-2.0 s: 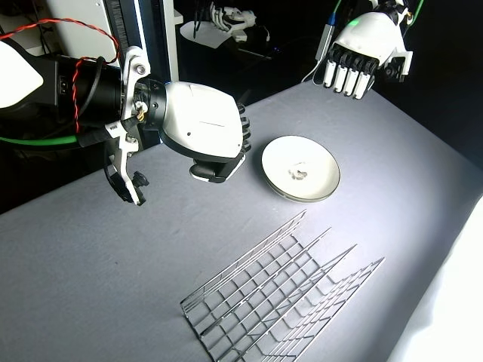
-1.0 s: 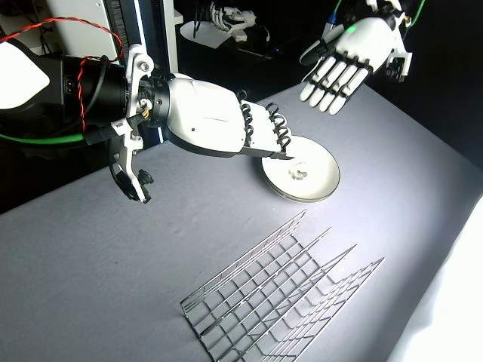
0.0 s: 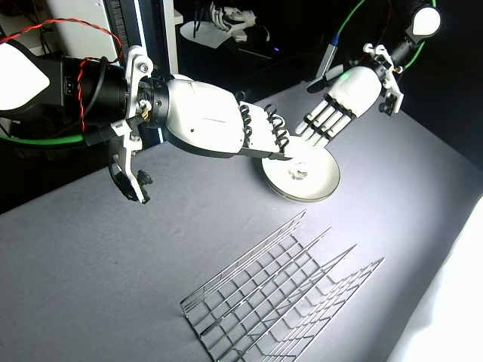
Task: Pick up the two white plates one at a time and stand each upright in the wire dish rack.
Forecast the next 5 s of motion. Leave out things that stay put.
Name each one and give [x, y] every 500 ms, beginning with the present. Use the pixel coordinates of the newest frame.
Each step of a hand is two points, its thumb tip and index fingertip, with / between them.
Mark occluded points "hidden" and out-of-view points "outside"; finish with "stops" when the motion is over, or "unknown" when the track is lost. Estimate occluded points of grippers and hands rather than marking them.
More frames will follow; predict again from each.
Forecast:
white plate: [300, 167] [300, 167] [300, 167] [300, 168] [299, 168] [294, 172] stops
left robot hand: [214, 115]/[278, 127] [214, 115]/[278, 126] [214, 115]/[277, 126] [214, 116]/[277, 124] [216, 119]/[276, 121] [223, 147]/[273, 125] [231, 184]/[285, 138] [230, 192]/[278, 146] [234, 199]/[276, 158] [253, 203]/[290, 165] [268, 199]/[299, 167]
right robot hand: [308, 90]/[297, 133] [310, 98]/[299, 140] [313, 106]/[301, 147] [313, 111]/[302, 153] [312, 114]/[301, 156] [303, 124]/[295, 167] [298, 130]/[291, 173] stops

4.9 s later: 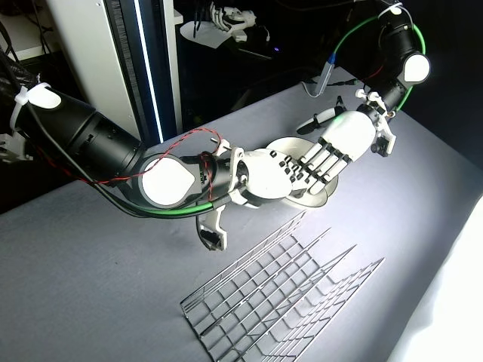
white plate: [295, 173] [293, 172] [291, 172] [295, 167] [305, 159] [318, 160] [320, 182] [319, 215] [308, 252] [285, 284] [270, 299]
left robot hand: [266, 201]/[299, 167] [276, 188]/[297, 167] [275, 186]/[299, 164] [282, 169]/[307, 152] [293, 151]/[322, 139] [303, 146]/[341, 135] [303, 163]/[351, 149] [299, 192]/[352, 187] [285, 232]/[334, 237] [257, 264]/[305, 279] [229, 268]/[293, 303]
right robot hand: [297, 131]/[290, 174] [298, 131]/[291, 174] [324, 124]/[334, 172] [341, 103]/[360, 150] [350, 88]/[376, 137] [342, 88]/[365, 136] [323, 92]/[341, 137] [307, 99]/[322, 142] [301, 105]/[312, 151] [299, 108]/[309, 156] [299, 109]/[308, 157]

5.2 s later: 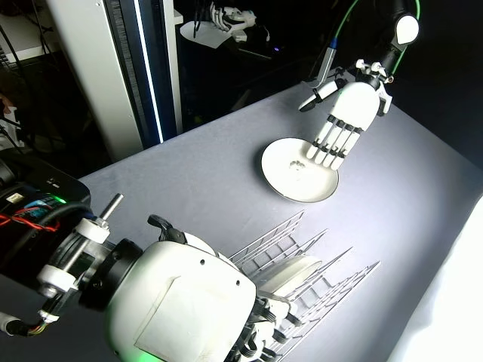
white plate: [300, 170] [302, 170] [316, 168] [316, 168] [316, 168] [318, 168] [318, 169] [317, 167] [313, 167] [304, 170] [299, 152]
left robot hand: [219, 264]/[293, 308] [281, 158]/[402, 222] [252, 169]/[342, 148] [250, 176]/[313, 135] [263, 181]/[314, 144] [274, 187]/[319, 153] [288, 186]/[327, 154] [296, 181]/[324, 157] [298, 175]/[319, 158] [294, 170]/[315, 157] [288, 143]/[315, 134]
right robot hand: [300, 109]/[309, 157] [301, 110]/[310, 157] [300, 112]/[313, 156] [298, 112]/[313, 155] [298, 111]/[311, 154] [297, 111]/[310, 154] [297, 110]/[311, 153] [297, 111]/[313, 154] [305, 110]/[322, 155] [322, 107]/[342, 156] [331, 101]/[352, 149]

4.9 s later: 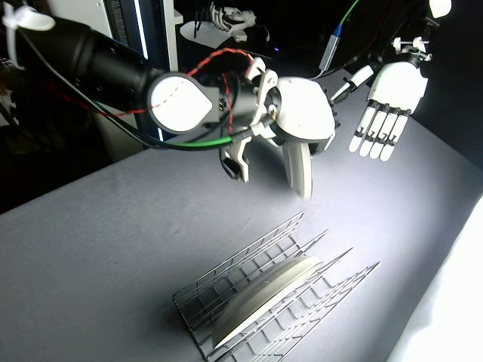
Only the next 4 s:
white plate: [266, 301] [266, 301] [266, 301] [266, 301] [266, 301] [266, 301] [263, 303] [260, 305] [258, 306]
white plate: [297, 155] [309, 140] [315, 146] [314, 171] [297, 211] [287, 233] [282, 239] [277, 245] [275, 248]
left robot hand: [286, 147]/[312, 139] [298, 128]/[326, 115] [301, 124]/[337, 112] [296, 147]/[341, 139] [275, 190]/[319, 185] [265, 206]/[311, 206] [271, 179]/[328, 179] [276, 152]/[345, 152] [279, 136]/[355, 136]
right robot hand: [330, 102]/[352, 150] [336, 96]/[355, 146] stops

